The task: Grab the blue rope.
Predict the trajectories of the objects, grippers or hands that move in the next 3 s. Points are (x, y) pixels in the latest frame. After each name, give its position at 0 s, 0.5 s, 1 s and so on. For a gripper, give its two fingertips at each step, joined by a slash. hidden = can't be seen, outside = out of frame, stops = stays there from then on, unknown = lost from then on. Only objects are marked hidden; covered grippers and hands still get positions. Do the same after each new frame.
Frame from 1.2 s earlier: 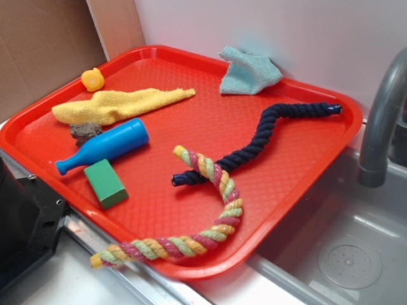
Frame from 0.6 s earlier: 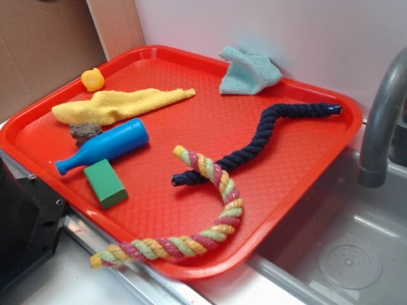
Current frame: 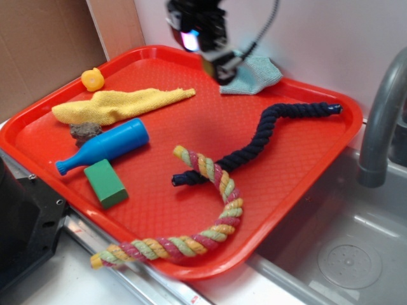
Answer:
dark blue rope: (262, 136) (262, 136) (262, 136) (262, 136) (263, 136) (260, 131) (243, 109)
robot's right gripper: (202, 51)/(228, 75) (240, 81)/(277, 98) (252, 81)/(288, 99) (258, 89)/(295, 107) (276, 112)/(313, 132) (270, 119)/(297, 134) (272, 109)/(288, 118)

